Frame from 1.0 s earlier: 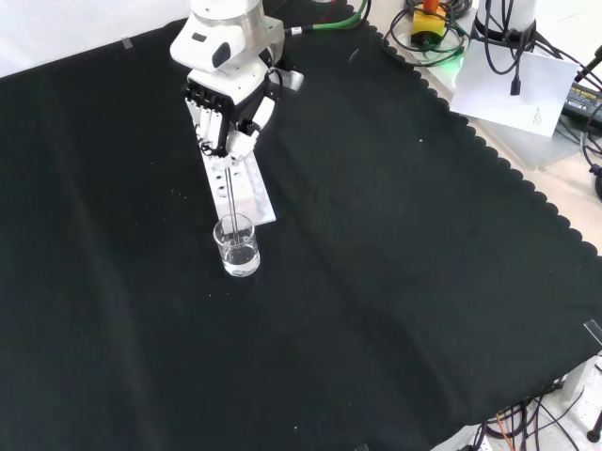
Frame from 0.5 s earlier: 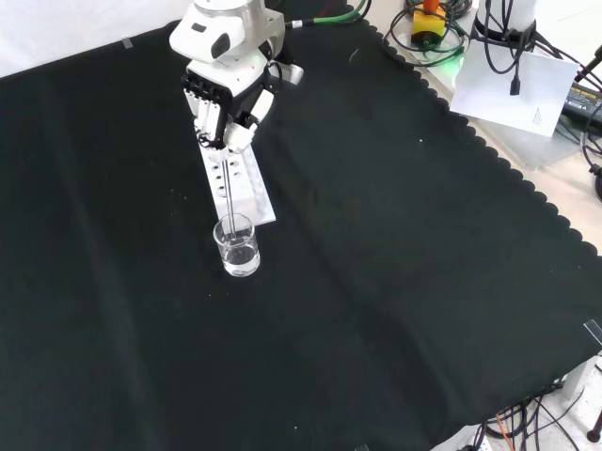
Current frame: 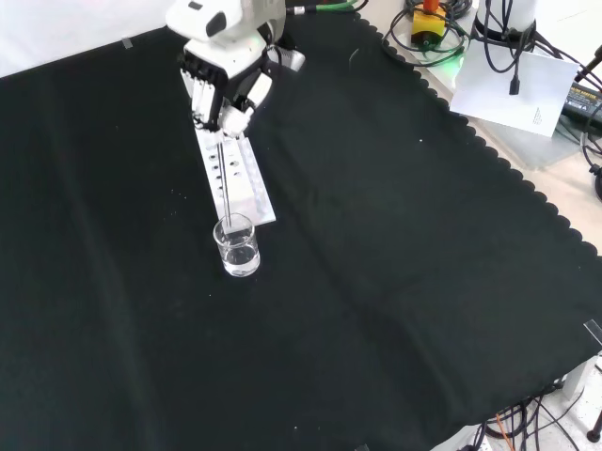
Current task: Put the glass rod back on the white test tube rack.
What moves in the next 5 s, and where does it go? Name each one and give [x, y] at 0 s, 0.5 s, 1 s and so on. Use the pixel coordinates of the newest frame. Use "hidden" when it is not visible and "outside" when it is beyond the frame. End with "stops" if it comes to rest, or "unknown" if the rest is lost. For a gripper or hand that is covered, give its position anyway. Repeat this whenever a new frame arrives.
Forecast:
glass rod: [224, 178] [218, 136] [209, 103] [199, 70] [201, 78] [204, 87] [207, 95] [207, 105] [206, 120] [205, 130] [205, 132]
robot's hand: [215, 131] [211, 79] [203, 34] [195, 14] [195, 24] [197, 36] [198, 44] [200, 55] [197, 72] [193, 83] [190, 85]

